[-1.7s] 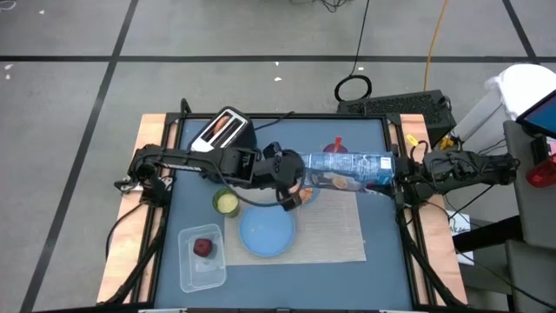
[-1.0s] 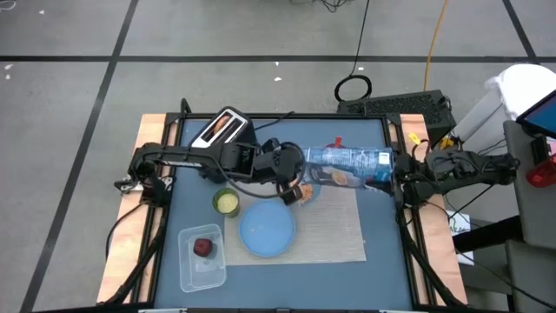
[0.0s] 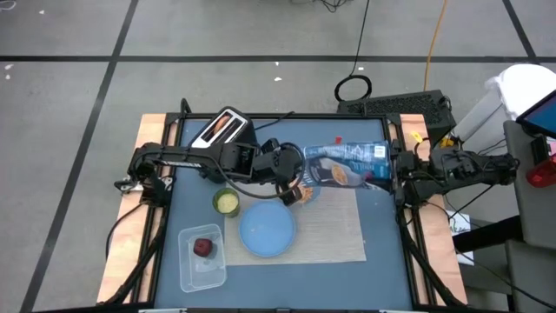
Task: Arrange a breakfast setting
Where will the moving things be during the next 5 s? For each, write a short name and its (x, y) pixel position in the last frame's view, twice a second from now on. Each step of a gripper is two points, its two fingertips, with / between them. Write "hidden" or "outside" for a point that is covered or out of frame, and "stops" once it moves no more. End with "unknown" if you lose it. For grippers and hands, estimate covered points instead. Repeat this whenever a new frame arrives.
robot's left gripper: (300, 172)/(300, 172) (301, 172)/(301, 173) (301, 173)/(301, 173) (301, 172)/(301, 172) (301, 173)/(301, 173) (302, 172)/(302, 173) (300, 166)/(303, 176) (296, 161)/(299, 171) (290, 156)/(294, 166) stops
robot's right gripper: (365, 178)/(366, 161) (365, 177)/(366, 159) (365, 175)/(366, 158) (365, 175)/(366, 157) (365, 176)/(366, 159) (362, 178)/(363, 161) (356, 181)/(357, 164) stops

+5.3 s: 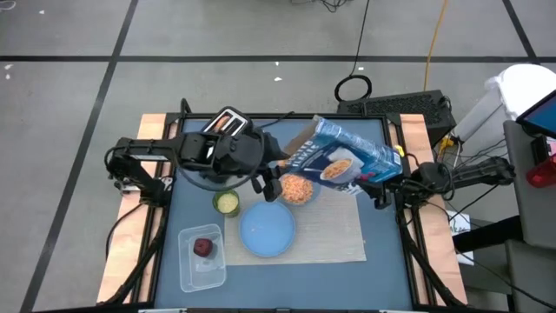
blue cereal box: (339, 156) (346, 160) (346, 161) (346, 161) (345, 163) (327, 141) (309, 120) (291, 99) (282, 113) (272, 128) (267, 139)
robot's left gripper: (291, 157)/(294, 167) (314, 157)/(318, 168) (321, 163)/(322, 164) (321, 163)/(321, 163) (323, 163)/(323, 163) (315, 160)/(315, 160) (287, 139)/(287, 139) (273, 103)/(273, 103) (274, 113)/(274, 113) (272, 131)/(272, 131) (268, 134)/(268, 134)
robot's right gripper: (356, 178)/(355, 163) (357, 181)/(355, 165) (354, 182)/(352, 167) (354, 182)/(352, 167) (355, 186)/(353, 163) (353, 188)/(352, 163) (349, 191)/(348, 166) (347, 192)/(346, 168) stops

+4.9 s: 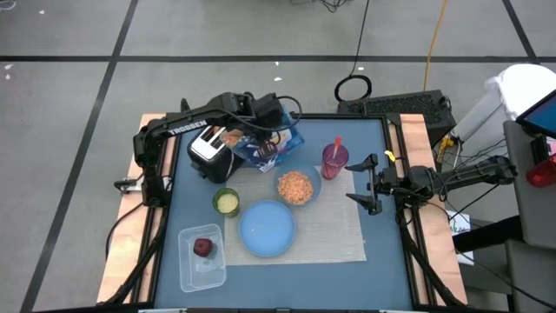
blue cereal box: (265, 139) (273, 139) (280, 139) stops
robot's left gripper: (268, 133)/(268, 133) (273, 140)/(273, 140) (278, 132)/(281, 140) (283, 127)/(288, 140) (288, 123)/(293, 136) (284, 114)/(289, 126) (269, 112)/(276, 125) (265, 137)/(270, 151) (266, 160)/(269, 176) (257, 156)/(262, 171) (229, 130)/(238, 141)

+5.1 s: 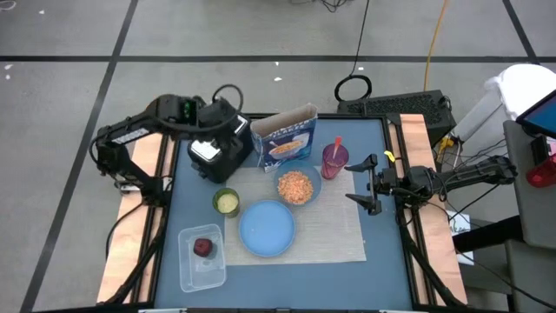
bagel half: hidden hidden hidden (219, 128) (218, 128) (218, 129) (218, 129) (218, 128) (217, 126) (221, 130) (232, 145)
robot's left gripper: (225, 124)/(235, 135) (211, 105)/(223, 113) (216, 119)/(227, 127) (215, 116)/(226, 122) (218, 117)/(227, 121) (219, 117)/(227, 121) (219, 117)/(227, 120) (221, 118)/(225, 119) (221, 115)/(224, 116) (219, 110)/(221, 111) (223, 110)/(224, 111)

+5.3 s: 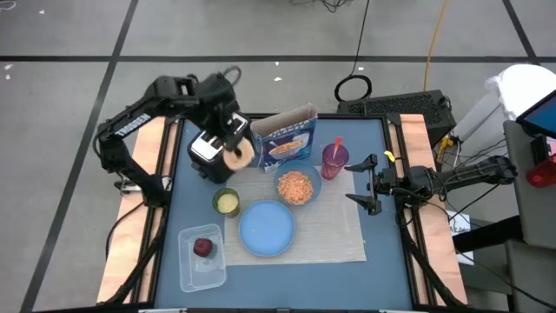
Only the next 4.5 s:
bagel half: (238, 154) (258, 200) (274, 230) (271, 232) (270, 230) (269, 229) (270, 227) (270, 224) stops
robot's left gripper: (236, 139)/(238, 140) (262, 191)/(263, 193) (274, 218)/(274, 220) (271, 222)/(271, 224) (269, 218)/(269, 220) (267, 218)/(268, 220) (267, 216)/(268, 219) (267, 212)/(270, 218) (267, 209)/(271, 218) (279, 206)/(282, 216)

